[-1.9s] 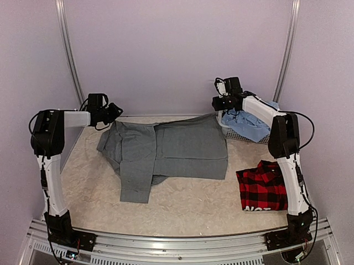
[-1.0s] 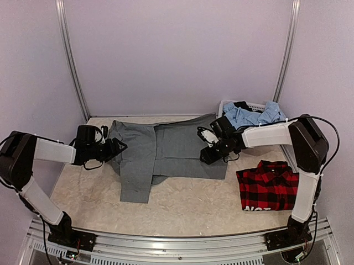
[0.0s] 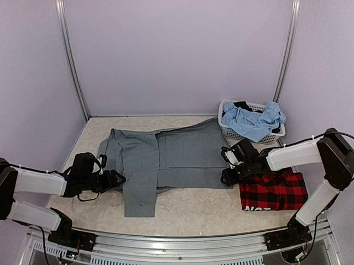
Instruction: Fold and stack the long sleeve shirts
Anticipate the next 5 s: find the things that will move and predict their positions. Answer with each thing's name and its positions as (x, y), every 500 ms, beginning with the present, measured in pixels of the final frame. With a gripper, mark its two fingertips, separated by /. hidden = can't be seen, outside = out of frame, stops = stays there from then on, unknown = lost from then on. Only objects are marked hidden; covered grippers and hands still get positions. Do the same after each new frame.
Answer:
gray long sleeve shirt: (164, 163) (165, 169) (165, 169) (165, 169) (166, 165) (162, 159) (161, 156) (161, 155) (162, 159) (163, 162) (163, 162)
robot's left gripper: (115, 183)/(125, 179) (113, 186)/(123, 182) (121, 191)/(129, 189) (129, 186)/(132, 185) (135, 150)/(135, 150) (131, 93)/(132, 93) (137, 71)/(137, 71) (136, 80)/(136, 80) (143, 107)/(143, 107) (135, 121)/(135, 121) (129, 124)/(133, 121)
robot's right gripper: (221, 181)/(230, 178) (227, 190)/(236, 187) (227, 189)/(236, 186) (227, 190)/(236, 187) (227, 191)/(235, 188) (227, 190)/(236, 187) (227, 190)/(236, 187) (226, 189)/(235, 186) stops

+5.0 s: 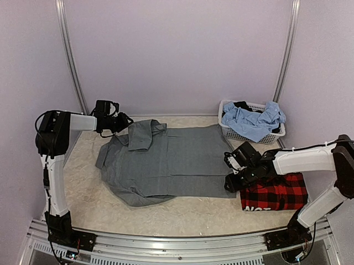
gray long sleeve shirt: (163, 162) (163, 162) (163, 162) (163, 162) (163, 162) (163, 165) (163, 169) (163, 174) (163, 176) stops
robot's left gripper: (128, 125)/(133, 121) (119, 127)/(130, 120) (128, 178)/(141, 176) (137, 197)/(155, 200) (143, 202)/(154, 206) (149, 204)/(149, 204) (144, 203)/(145, 203) (144, 206)/(144, 206) (151, 204)/(151, 204) (151, 201)/(151, 201) (148, 183)/(154, 189)
robot's right gripper: (225, 188)/(234, 184) (220, 188)/(229, 184) (215, 193)/(223, 189) (215, 193)/(223, 189) (216, 194)/(224, 190) (217, 195)/(226, 190) (220, 194)/(229, 189) (214, 192)/(223, 186) (201, 217)/(209, 206) (196, 219)/(198, 216) (191, 219)/(191, 218)

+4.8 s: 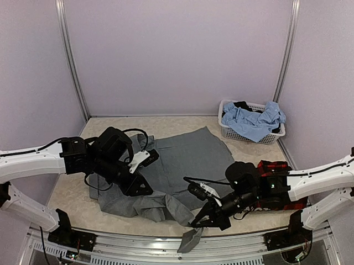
robot's left gripper: (149, 189)/(152, 192) (149, 179)/(157, 190) (152, 172)/(157, 183) (151, 163)/(156, 170) (159, 172)/(164, 174) (164, 182)/(169, 184) (174, 191)/(179, 195) (175, 209)/(180, 213) (170, 225)/(173, 227) (166, 229)/(169, 232) (165, 227)/(169, 230)
robot's right gripper: (192, 225)/(192, 225) (180, 200)/(180, 200) (185, 177)/(185, 177) (188, 171)/(188, 171) (186, 166)/(186, 166) (201, 198)/(201, 196) (202, 229)/(204, 222) (205, 237)/(211, 224) (218, 222)/(229, 212) (217, 220)/(230, 213) (209, 224)/(219, 219)

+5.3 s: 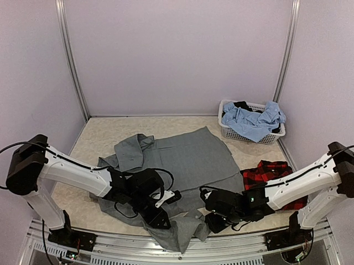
robot's left gripper: (166, 224)/(170, 228) (165, 211)/(171, 218) (161, 176)/(169, 183) (167, 174)/(175, 182) (188, 207)/(193, 218) (194, 236)/(196, 245) (191, 240)/(192, 249) (190, 239)/(192, 248) (185, 232)/(188, 243) (174, 191)/(181, 205) (162, 165)/(171, 178)
robot's right gripper: (206, 225)/(212, 222) (220, 221)/(220, 221) (218, 199)/(218, 199) (212, 170)/(216, 167) (212, 187)/(222, 182) (214, 197)/(225, 192) (216, 211)/(229, 205) (213, 211)/(222, 206) (219, 208)/(220, 208) (218, 177)/(218, 176) (208, 143)/(208, 143)

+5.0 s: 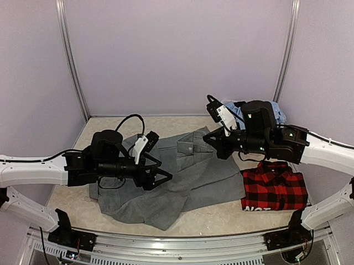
gray long sleeve shirt: (163, 178) (163, 176) (162, 176) (162, 177) (162, 177) (161, 173) (156, 168) stops
robot's left gripper: (161, 164)/(172, 177) (165, 160)/(177, 172) (178, 161)/(188, 173) (190, 163)/(193, 167) (181, 157)/(181, 157) (142, 122)/(142, 122) (114, 109)/(114, 109) (108, 110)/(108, 110) (109, 110)/(110, 110) stops
robot's right gripper: (205, 138)/(205, 138) (195, 129)/(196, 129) (192, 135)/(193, 135) (192, 136)/(192, 136) (193, 138)/(200, 137) (208, 156)/(219, 150) (212, 173)/(224, 164) (213, 185)/(223, 174) (205, 202)/(216, 188) (210, 204)/(221, 190) (216, 193)/(220, 189)

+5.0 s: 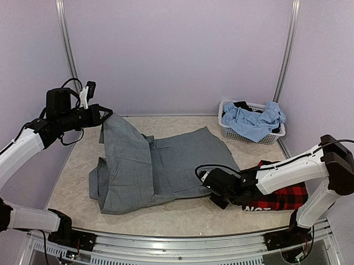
robot's left gripper: (111, 112)/(111, 112) (104, 110)/(104, 110) (101, 107)/(101, 107) (101, 111)/(101, 111) (104, 113)/(104, 113) (125, 121)/(125, 121) (144, 151)/(144, 152) (165, 196)/(167, 199) (164, 208)/(171, 218) (152, 189)/(167, 208) (138, 176)/(154, 181)
robot's right gripper: (215, 194)/(220, 188) (216, 186)/(218, 184) (216, 170)/(219, 165) (216, 165)/(224, 154) (219, 162)/(228, 151) (208, 149)/(220, 140) (203, 159)/(214, 152) (201, 162)/(213, 157) (202, 166)/(214, 162) (202, 171)/(214, 166) (200, 171)/(212, 166)

